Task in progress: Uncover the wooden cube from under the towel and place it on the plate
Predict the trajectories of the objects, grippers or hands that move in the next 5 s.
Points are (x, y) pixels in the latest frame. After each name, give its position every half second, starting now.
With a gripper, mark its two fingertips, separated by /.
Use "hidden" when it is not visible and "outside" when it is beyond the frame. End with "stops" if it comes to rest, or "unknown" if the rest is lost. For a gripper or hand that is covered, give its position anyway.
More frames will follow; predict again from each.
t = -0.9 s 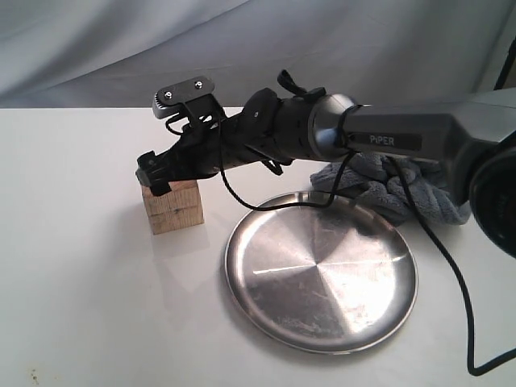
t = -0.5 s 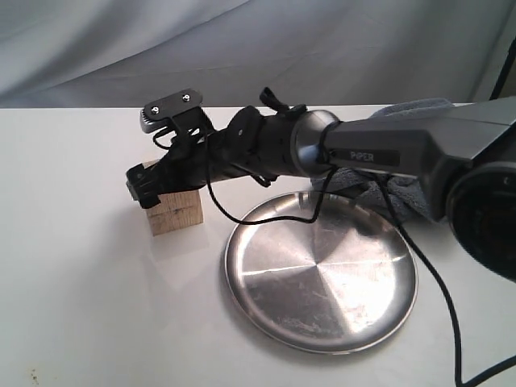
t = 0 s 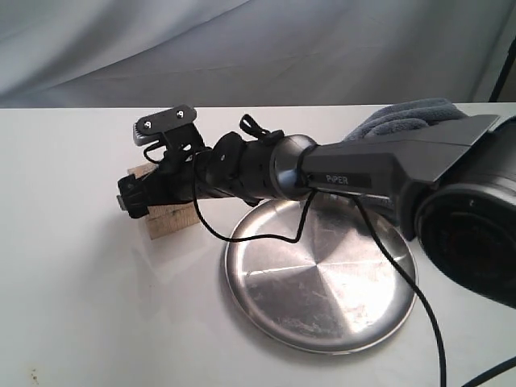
wooden cube: (166, 201) (163, 200) (214, 197) (265, 193) (306, 214) (314, 228) (322, 239) (326, 240) (330, 242) stops
robot's right gripper: (125, 196)/(182, 174) (131, 209)/(180, 182) (108, 187)/(151, 148) (160, 154)/(198, 97) (271, 218)/(315, 177) (294, 240)/(343, 208) (297, 233)/(348, 212) (301, 247)/(352, 229) (292, 238)/(358, 216) (308, 162)/(389, 134) (479, 207)/(481, 205)

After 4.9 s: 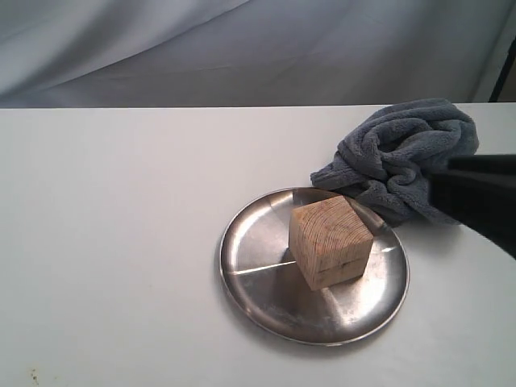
robot's right gripper: (428, 184)/(446, 170) outside outside outside outside outside outside outside outside stops

